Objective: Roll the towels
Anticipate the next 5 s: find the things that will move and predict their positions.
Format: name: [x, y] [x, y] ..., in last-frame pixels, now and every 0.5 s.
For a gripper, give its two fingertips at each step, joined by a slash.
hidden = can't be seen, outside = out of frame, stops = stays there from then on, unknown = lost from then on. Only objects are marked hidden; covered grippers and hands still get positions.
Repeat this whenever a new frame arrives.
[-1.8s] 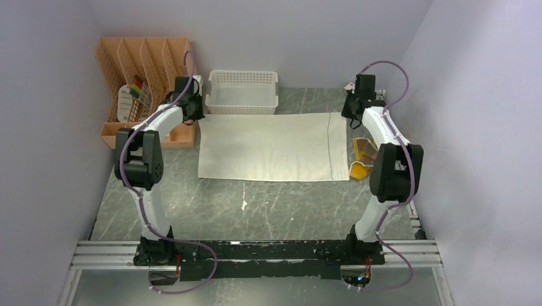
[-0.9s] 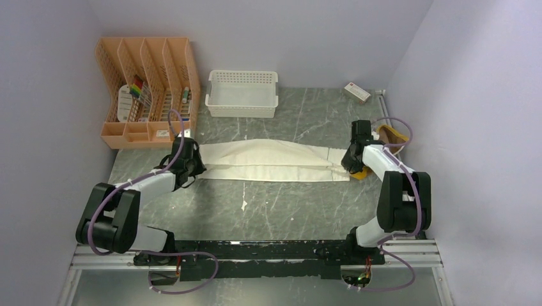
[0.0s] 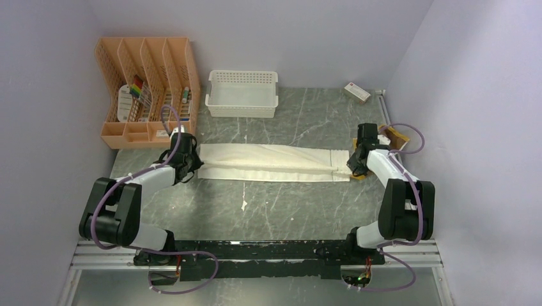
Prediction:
robot's left gripper: [197, 161]/[197, 161] [185, 173]/[198, 166] [195, 149]/[217, 142] [208, 167]/[228, 163] [202, 163]/[221, 156] [209, 151]/[227, 145] [204, 158]/[223, 152] [198, 153]/[217, 146] [192, 140]/[213, 137] [184, 162]/[198, 156] [197, 162]/[208, 156]
robot's right gripper: [355, 170]/[355, 171] [355, 170]/[366, 178] [335, 143]/[350, 150] [310, 160]/[322, 165] [321, 161]/[331, 168] [320, 159]/[329, 167] [320, 159]/[330, 167] [319, 155]/[335, 167] [334, 137]/[353, 148] [327, 140]/[344, 150] [326, 135]/[342, 142]

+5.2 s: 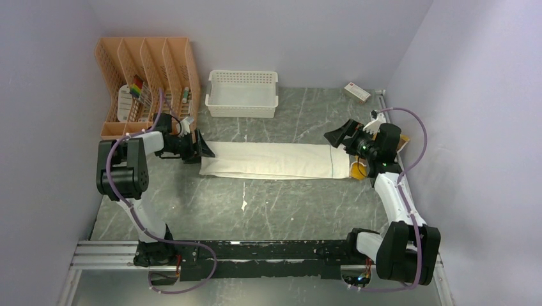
robot's left gripper: [205, 162]/[215, 156] [206, 162]/[213, 158] [195, 164]/[206, 155] [199, 164]/[207, 155] [208, 168]/[212, 159] [207, 170]/[212, 162] [205, 172]/[211, 161] stops
robot's right gripper: [326, 134]/[342, 140] [323, 136]/[339, 142] [322, 138]/[337, 143] [321, 140]/[335, 144] [320, 139]/[335, 142] [320, 139]/[335, 142] [249, 172]/[270, 158] [213, 186]/[232, 168] [215, 175]/[233, 158] [211, 174]/[229, 157] [209, 175]/[227, 160]

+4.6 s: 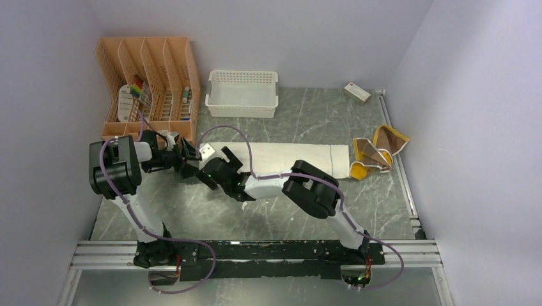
cream towel: [274, 161] [274, 161] [274, 161] [274, 161] [274, 161] [274, 161] [257, 161] [230, 159] [219, 158] [231, 160] [240, 161]
robot's left gripper: [201, 172]/[207, 159] [201, 172]/[206, 159] [201, 172]/[206, 159] [202, 171]/[207, 158] [203, 168]/[208, 156] [205, 165]/[206, 163] [195, 163]/[195, 163] [158, 157]/[158, 157] [150, 124]/[150, 124] [190, 139]/[190, 139] [240, 153]/[240, 153]
robot's right gripper: [211, 175]/[229, 159] [206, 172]/[225, 157] [208, 171]/[227, 157] [204, 166]/[224, 152] [203, 168]/[223, 153] [214, 172]/[234, 157] [238, 167]/[262, 154] [256, 169]/[281, 156] [263, 168]/[289, 154] [271, 169]/[298, 156] [291, 165]/[319, 156]

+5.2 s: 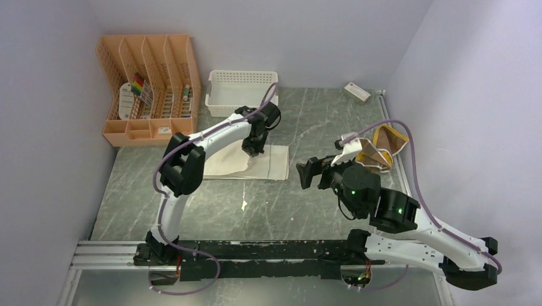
cream towel: [244, 161] [248, 161] [250, 161] [250, 161] [250, 161] [250, 161] [250, 161] [250, 161] [250, 164] [249, 168] [254, 168]
robot's left gripper: [254, 156]/[254, 156] [273, 157]/[273, 157] [280, 166]/[284, 166] [273, 157]/[294, 158] [199, 154]/[217, 145] [202, 160]/[219, 154] [206, 161]/[219, 157] [216, 165]/[219, 164] [222, 183]/[222, 183] [240, 200]/[240, 200] [265, 199]/[265, 199]
robot's right gripper: [297, 163]/[326, 156] [302, 166]/[330, 160] [305, 168]/[333, 162] [308, 169]/[336, 165] [270, 165]/[295, 157] [277, 155]/[295, 156] [277, 162]/[292, 162] [282, 161]/[285, 161] [279, 154]/[280, 154] [255, 148]/[256, 147] [250, 140]/[251, 139]

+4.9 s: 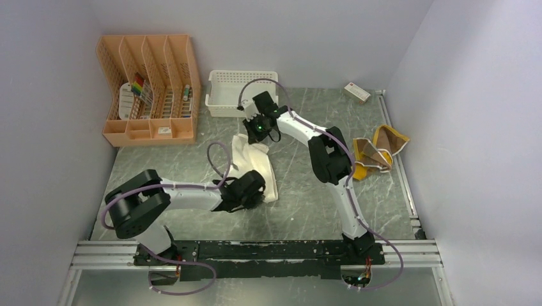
robot's left gripper: [264, 197]/[264, 197] [258, 203]/[264, 193] [249, 173]/[265, 157] [201, 190]/[216, 175] [211, 184]/[224, 171] [212, 186]/[226, 174] [214, 183]/[228, 174] [217, 180]/[230, 174] [220, 196]/[232, 184] [227, 194]/[233, 177] [235, 183]/[236, 179]
robot's right gripper: [250, 142]/[251, 142] [249, 138]/[254, 132] [265, 107]/[285, 91] [258, 205]/[271, 180] [262, 210]/[266, 188] [260, 196]/[261, 190] [256, 189]/[256, 187] [253, 193]/[254, 192] stops

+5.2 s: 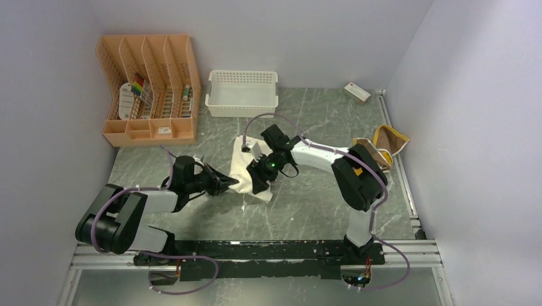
robot's left gripper: [238, 182]/[238, 182] [237, 182]/[237, 182] [234, 187]/[234, 187] [233, 191]/[233, 191] [232, 192]/[232, 192] [231, 193]/[231, 191] [218, 188]/[226, 175] [209, 177]/[221, 166] [219, 199]/[231, 192] [225, 197]/[234, 189] [224, 188]/[232, 181]
robot's right gripper: [253, 192]/[259, 183] [238, 189]/[249, 162] [247, 202]/[255, 181] [239, 205]/[246, 190] [239, 202]/[245, 193] [242, 197]/[242, 196] [238, 188]/[238, 187] [241, 193]/[241, 192] stops

